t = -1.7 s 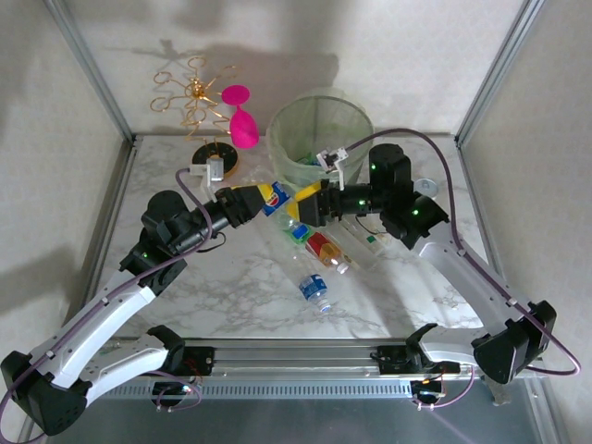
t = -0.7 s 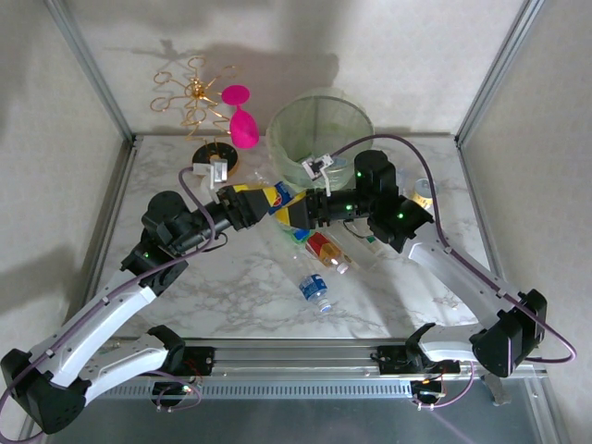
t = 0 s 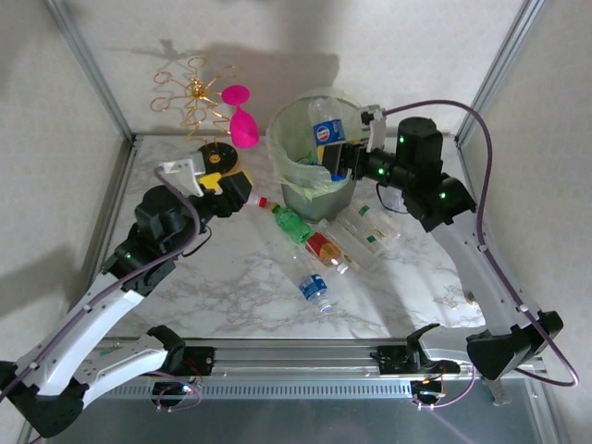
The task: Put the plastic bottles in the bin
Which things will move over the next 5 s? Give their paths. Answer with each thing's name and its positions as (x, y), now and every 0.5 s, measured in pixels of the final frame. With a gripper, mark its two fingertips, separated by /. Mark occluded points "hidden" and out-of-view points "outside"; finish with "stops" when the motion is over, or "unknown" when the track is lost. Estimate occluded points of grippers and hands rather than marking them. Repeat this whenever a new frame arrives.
Pepsi bottle: (328, 134) (327, 131) (326, 128) (324, 139) (335, 148) (340, 151) stops
robot's left gripper: (221, 174)/(246, 171) (232, 187)/(257, 184) (232, 187)/(257, 184) (231, 187)/(256, 184) (231, 187)/(256, 184) (228, 186)/(254, 183) (215, 191)/(239, 182) (193, 199)/(216, 187) stops
robot's right gripper: (320, 150)/(334, 147) (324, 125)/(342, 124) (320, 134)/(338, 132) (315, 151)/(332, 147) (314, 147)/(338, 142) (314, 131)/(340, 126) (309, 199)/(325, 191) (280, 239)/(298, 225) (276, 227)/(294, 212) (279, 230)/(296, 215) (281, 232)/(297, 218)

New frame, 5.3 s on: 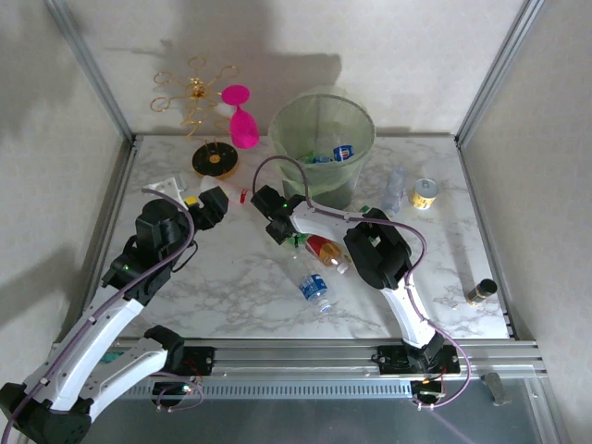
green bottle with yellow cap: (290, 227) (290, 223) (290, 201) (292, 167) (293, 132) (301, 139) (309, 147) (312, 151) (310, 153) stops
robot's left gripper: (195, 197)/(219, 188) (195, 197)/(219, 188) (196, 197)/(219, 188) (214, 189)/(236, 182) (238, 170)/(259, 170) (236, 180)/(260, 178) (233, 179)/(257, 177) (229, 178)/(253, 175) (228, 181)/(252, 178) (236, 212)/(258, 207) (230, 236)/(246, 223)
robot's right gripper: (282, 232)/(296, 220) (282, 228)/(295, 217) (280, 217)/(294, 206) (260, 208)/(275, 196) (285, 147)/(303, 140) (310, 130)/(328, 127) (310, 150)/(328, 147) (312, 153)/(336, 148) (326, 133)/(352, 130) (361, 170)/(384, 171) (328, 238)/(347, 234)

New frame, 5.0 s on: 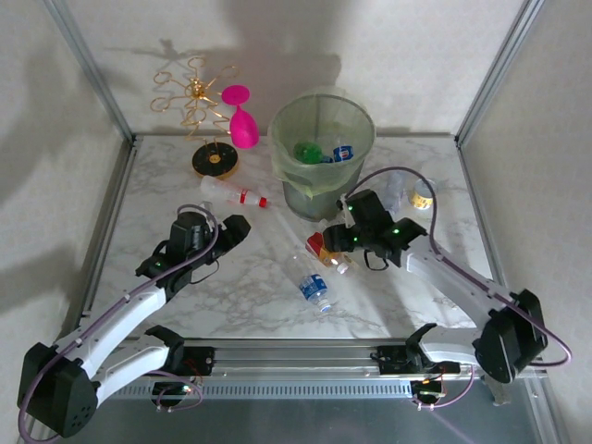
bottle with red and gold label: (326, 252) (325, 252) (323, 251) (319, 250) (318, 250) (318, 250) (315, 235) (299, 197) (320, 128) (318, 126) (311, 142)
robot's left gripper: (230, 236)/(246, 223) (242, 233)/(255, 220) (242, 233)/(257, 221) (241, 233)/(256, 221) (239, 229)/(254, 217) (239, 229)/(254, 218) (233, 213)/(250, 203) (222, 184)/(241, 177) (224, 184)/(246, 179) stops
robot's right gripper: (328, 238)/(347, 235) (317, 254)/(334, 247) (314, 251)/(332, 243) (310, 250)/(329, 241) (309, 253)/(329, 243) (311, 252)/(326, 245) (307, 237)/(323, 229) (291, 201)/(306, 191) (316, 114)/(331, 114) (297, 127)/(311, 127) (288, 151)/(305, 150)

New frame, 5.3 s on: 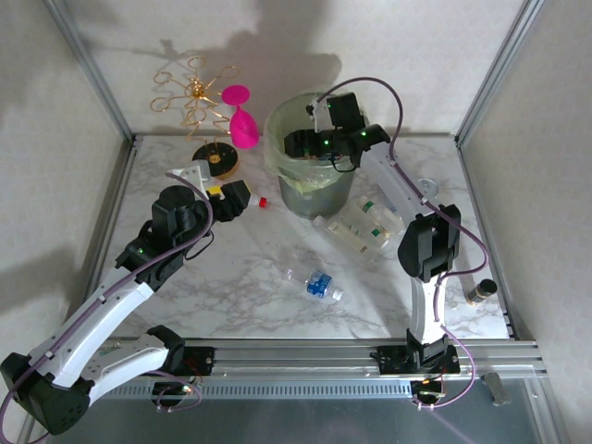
water bottle with blue label: (312, 281) (312, 281) (312, 281) (312, 281) (312, 281) (312, 282) (312, 285) (307, 278) (307, 242) (322, 186) (337, 130)
robot's left gripper: (221, 187)/(244, 182) (219, 187)/(242, 182) (216, 188)/(238, 183) (218, 203)/(239, 197) (209, 216)/(231, 209) (213, 224)/(236, 218) (214, 223)/(237, 217) (214, 223)/(237, 217) (213, 210)/(236, 204) (221, 204)/(243, 198) (226, 202)/(249, 197)
robot's right gripper: (287, 147)/(309, 145) (296, 141)/(310, 140) (313, 119)/(331, 118) (306, 205)/(325, 196) (297, 266)/(315, 251) (296, 291)/(315, 271) (301, 291)/(318, 273) (301, 288)/(314, 275) (278, 231)/(293, 220) (328, 104)/(345, 106) (333, 115)/(346, 124)

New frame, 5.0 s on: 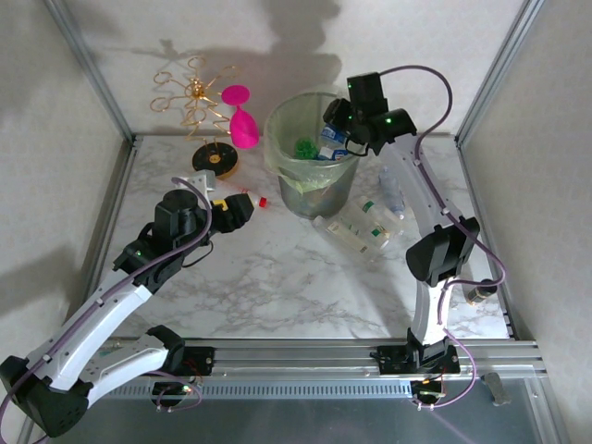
green bottle with yellow cap: (305, 151) (306, 152) (297, 149) (291, 147) stops
water bottle with blue label: (337, 130) (334, 137) (322, 142) (312, 143) stops
clear bottle with green neck band: (381, 216) (381, 216) (381, 216) (381, 216) (381, 216) (381, 216) (381, 216) (379, 219) (376, 221) (373, 229) (370, 233)
clear bottle with green neck band: (362, 225) (362, 225) (362, 225) (362, 225) (362, 225) (362, 225) (362, 225) (358, 225) (354, 227) (348, 231) (343, 235)
clear bottle with cream label: (349, 239) (349, 239) (349, 239) (349, 239) (349, 239) (349, 239) (349, 239) (347, 240) (343, 242) (335, 247) (329, 251)
robot's left gripper: (226, 202)/(249, 197) (228, 201)/(251, 196) (228, 198)/(251, 194) (228, 195)/(250, 190) (226, 203)/(245, 195) (229, 225)/(246, 215) stops
robot's right gripper: (333, 116)/(347, 125) (330, 126)/(349, 138) (330, 123)/(351, 135) (345, 115)/(358, 120) (386, 164)/(401, 170) (373, 195)/(393, 201) (373, 204)/(396, 210) (370, 208)/(388, 213) (366, 214)/(386, 219) (358, 220)/(380, 225) (354, 229)/(379, 233)

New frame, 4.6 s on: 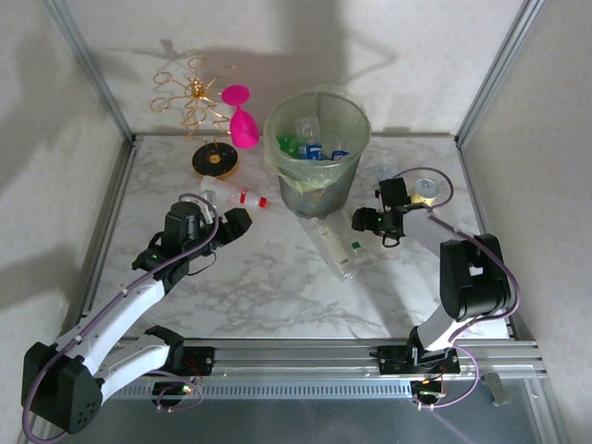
clear bottle with green neck band: (373, 231) (369, 233) (368, 231) (368, 225) (376, 191) (376, 129) (339, 113) (329, 131) (333, 144) stops
robot's left gripper: (232, 225)/(248, 215) (232, 223)/(249, 214) (232, 223)/(248, 214) (231, 223)/(248, 213) (229, 205)/(245, 196) (237, 195)/(255, 188) (239, 187)/(258, 181) (239, 186)/(259, 180) (237, 185)/(257, 178) (235, 184)/(255, 178) (236, 221)/(256, 213)
robot's right gripper: (358, 224)/(380, 229) (354, 229)/(379, 233) (361, 233)/(382, 236) (362, 232)/(378, 234) (369, 211)/(386, 214) (369, 140)/(387, 143) (332, 117)/(349, 119) (323, 136)/(342, 136) (327, 130)/(351, 130) (335, 128)/(350, 128) (356, 182)/(371, 183)

